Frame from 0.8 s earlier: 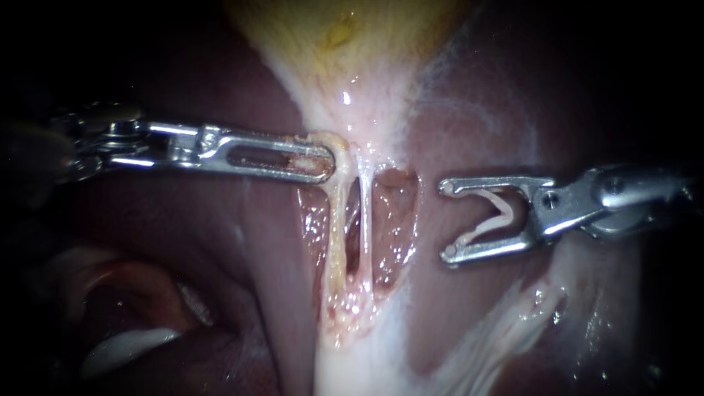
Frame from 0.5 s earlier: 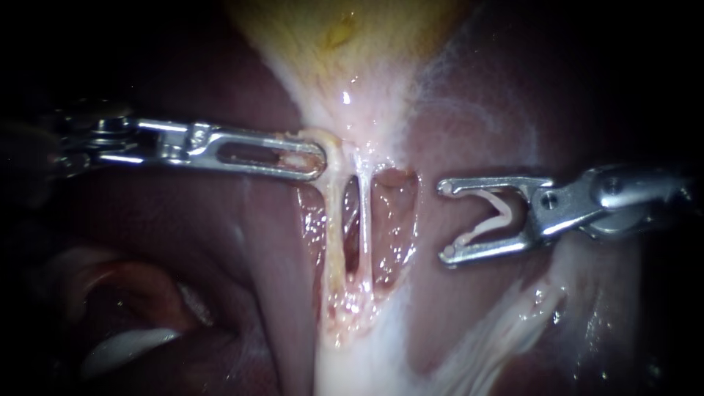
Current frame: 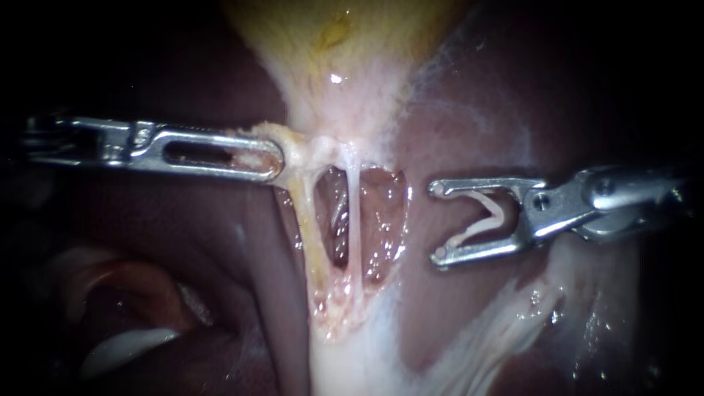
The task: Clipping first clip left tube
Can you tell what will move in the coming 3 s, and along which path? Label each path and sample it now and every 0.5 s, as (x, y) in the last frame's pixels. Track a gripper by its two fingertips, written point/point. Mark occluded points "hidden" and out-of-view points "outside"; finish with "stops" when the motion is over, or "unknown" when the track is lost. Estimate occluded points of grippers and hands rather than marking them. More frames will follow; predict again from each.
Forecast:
white surgical clip: (471, 218) (424, 235) (374, 255) (346, 272) (321, 286) (308, 291) (300, 295)
left gripper: (283, 156)/(280, 164) (286, 158)/(284, 166) (290, 160)/(288, 167) (292, 160)/(289, 168) (293, 161)/(291, 168) stops
right gripper: (431, 188)/(435, 261) (385, 205)/(386, 276) (339, 225)/(337, 294) (311, 243)/(309, 308) (287, 261)/(285, 318) (273, 279)/(272, 310) (265, 290)/(264, 305)

